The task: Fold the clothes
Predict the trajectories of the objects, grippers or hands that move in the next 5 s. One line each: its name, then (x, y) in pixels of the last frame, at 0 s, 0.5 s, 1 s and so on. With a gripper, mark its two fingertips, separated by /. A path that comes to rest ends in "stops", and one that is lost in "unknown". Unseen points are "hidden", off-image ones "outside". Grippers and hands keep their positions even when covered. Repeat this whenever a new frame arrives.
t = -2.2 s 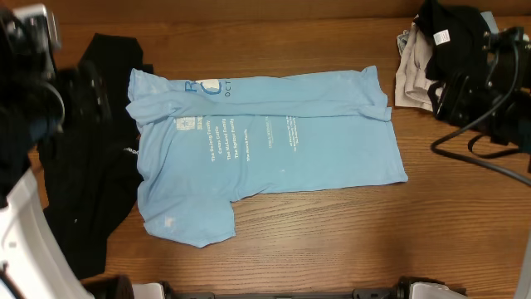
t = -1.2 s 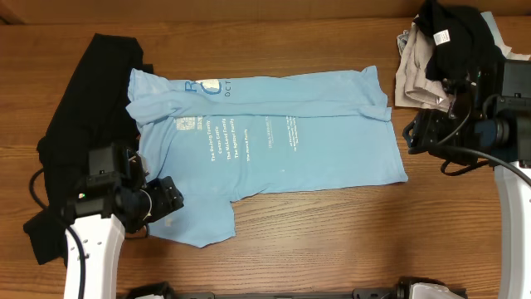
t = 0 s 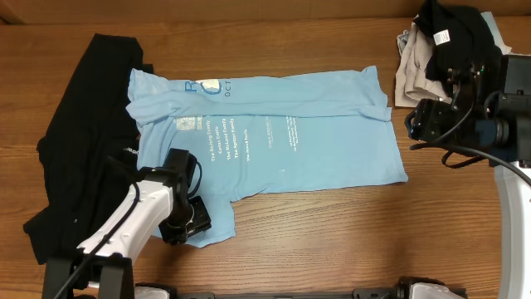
robot's left gripper: (187, 239)/(204, 230) (192, 244)/(210, 236) (200, 248)/(207, 246) (192, 219)/(192, 219) (186, 191)/(186, 191) (185, 188)/(185, 188) (173, 189)/(173, 189) (162, 201)/(162, 201) (159, 197)/(159, 197) (159, 139)/(160, 139) (162, 120)/(168, 119)
robot's right gripper: (406, 122)/(435, 131) (406, 121)/(435, 130) (406, 121)/(435, 130) (400, 126)/(427, 135) (379, 167)/(398, 178) (385, 174)/(400, 186) (393, 178)/(396, 181) (402, 200)/(402, 200) (408, 206)/(408, 206) (402, 170)/(402, 170) (391, 143)/(400, 149)

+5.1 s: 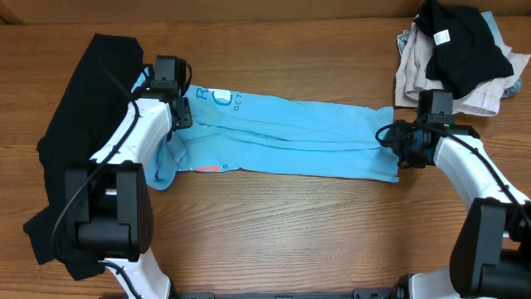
light blue printed T-shirt: (257, 135) (257, 135) (257, 135) (261, 136) (265, 138) (268, 140) (264, 140) (260, 140) stops
robot's left gripper: (154, 121)/(177, 118) (140, 108)/(182, 103) (143, 101)/(185, 99) (142, 105)/(185, 103) (131, 104)/(175, 104) (128, 103)/(172, 103) (128, 101)/(172, 101) (132, 99)/(176, 99) stops
robot's right gripper: (384, 139)/(404, 152) (369, 137)/(403, 146) (371, 141)/(389, 144) (386, 156)/(387, 156) (420, 122)/(420, 122) (328, 122)/(331, 122) (267, 139)/(293, 134) (299, 141)/(319, 142) (300, 143)/(320, 148) (304, 144)/(318, 148) (308, 144)/(319, 149)

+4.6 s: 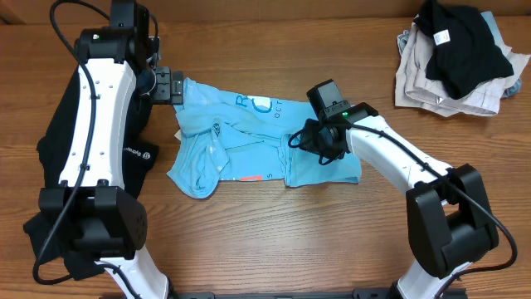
robot's left gripper: (133, 98)/(177, 98) (133, 98)/(177, 98) (133, 98)/(177, 97) (133, 101)/(177, 100) (149, 115)/(191, 113) (159, 83)/(198, 92) (175, 86)/(207, 96) (178, 119)/(209, 125) (180, 129)/(211, 135) (199, 129)/(225, 137) (200, 138)/(201, 138)
robot's right gripper: (305, 144)/(320, 149) (309, 142)/(316, 145) (297, 106)/(297, 106) (276, 92)/(308, 101) (291, 117)/(327, 119) (322, 145)/(363, 145) (335, 149)/(378, 150) (335, 149)/(377, 150) (334, 148)/(377, 149) (333, 144)/(375, 146) (332, 139)/(357, 141)

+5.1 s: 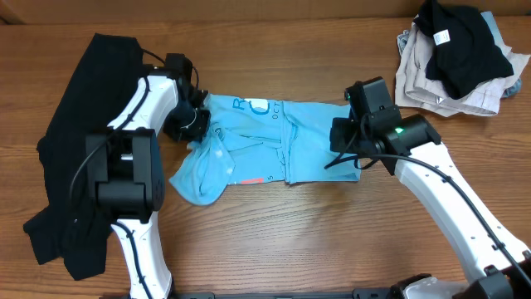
light blue printed T-shirt: (265, 145) (253, 150) (264, 148) (289, 142) (295, 140) (295, 140) (295, 140) (295, 140) (300, 139) (301, 141) (302, 144)
robot's left gripper: (197, 143)/(198, 143) (178, 141)/(178, 141) (225, 126)/(225, 126) (317, 100)/(328, 104) (273, 80)/(312, 86) (173, 62)/(214, 53) (157, 70)/(200, 62) stops
robot's right gripper: (333, 135)/(344, 136) (313, 142)/(313, 142) (360, 118)/(360, 118) (397, 117)/(398, 117) (392, 114)/(398, 117) (267, 97)/(299, 103) (261, 116)/(281, 120) (271, 130)/(274, 130) (325, 145)/(325, 145) (353, 202)/(355, 202) (315, 130)/(339, 133)

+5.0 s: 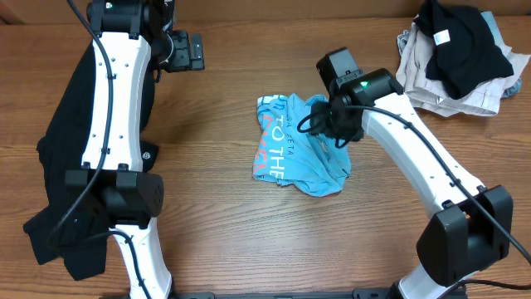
light blue printed T-shirt: (302, 144) (302, 144) (302, 143) (303, 142) (303, 142) (304, 142) (307, 142) (306, 142) (306, 142) (295, 141) (259, 132)
robot's right gripper: (315, 130)/(339, 133) (305, 128)/(327, 135) (314, 124)/(314, 124) (337, 85)/(356, 93) (326, 127)/(348, 132) (329, 162)/(336, 163) (359, 155)/(360, 155) (358, 174)/(363, 175) (334, 121)/(363, 131) (307, 130)/(335, 140) (263, 118)/(264, 119)

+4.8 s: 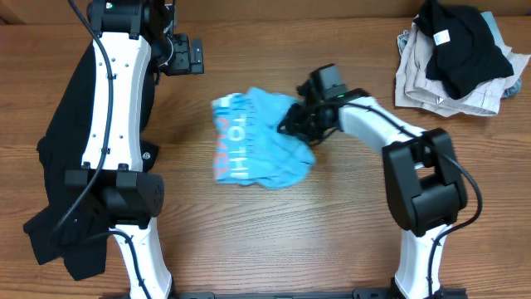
light blue printed T-shirt: (263, 139) (252, 123) (305, 61) (379, 36) (453, 10) (456, 28) (459, 43) stops
robot's right gripper: (278, 130)/(284, 132) (268, 100)/(269, 100) (315, 35)/(315, 35) outside outside (510, 41)/(502, 71) outside (484, 21)/(527, 31) (362, 69)/(403, 52) (363, 46)/(409, 28) (359, 120)/(406, 97)

